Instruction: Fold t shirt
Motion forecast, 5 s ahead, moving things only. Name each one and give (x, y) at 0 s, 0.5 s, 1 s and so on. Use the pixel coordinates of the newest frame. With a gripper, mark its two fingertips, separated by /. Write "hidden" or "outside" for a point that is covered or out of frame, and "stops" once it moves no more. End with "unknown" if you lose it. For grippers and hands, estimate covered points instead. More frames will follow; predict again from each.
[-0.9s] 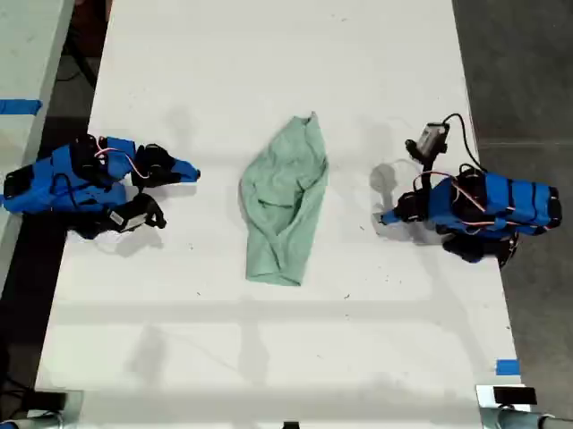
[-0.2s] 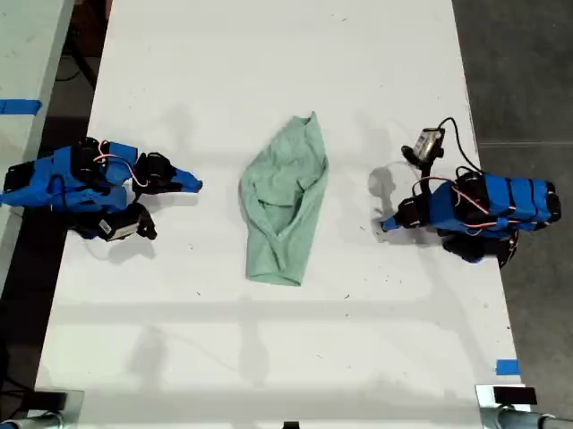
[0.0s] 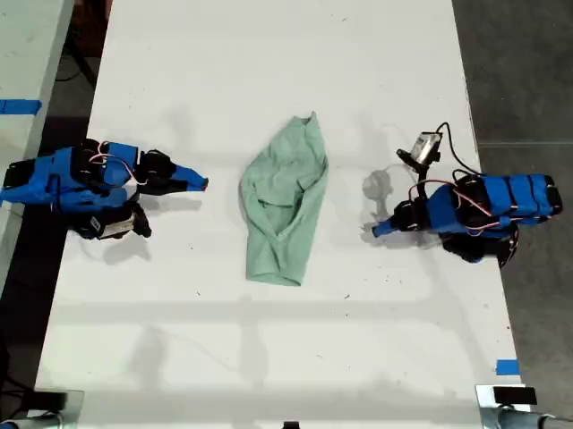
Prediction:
green t-shirt: (285, 199) (285, 199) (284, 199) (282, 200) (281, 199) (281, 195) (284, 184) (285, 176) stops
robot's left gripper: (207, 189)/(207, 189) (235, 219)/(247, 218) (256, 250)/(272, 256) (262, 257)/(262, 257) (262, 258)/(263, 258) (267, 258)/(267, 259) (274, 173)/(275, 174) (271, 139)/(285, 141) (254, 101)/(271, 101) (216, 94)/(222, 93) (205, 176)/(205, 176)
robot's right gripper: (378, 233)/(378, 233) (316, 249)/(295, 253) (302, 256)/(280, 261) (306, 258)/(286, 263) (294, 266)/(286, 268) (291, 258)/(289, 259) (299, 182)/(297, 182) (320, 146)/(306, 145) (337, 121)/(309, 116) (376, 152)/(357, 149) (397, 220)/(395, 220)

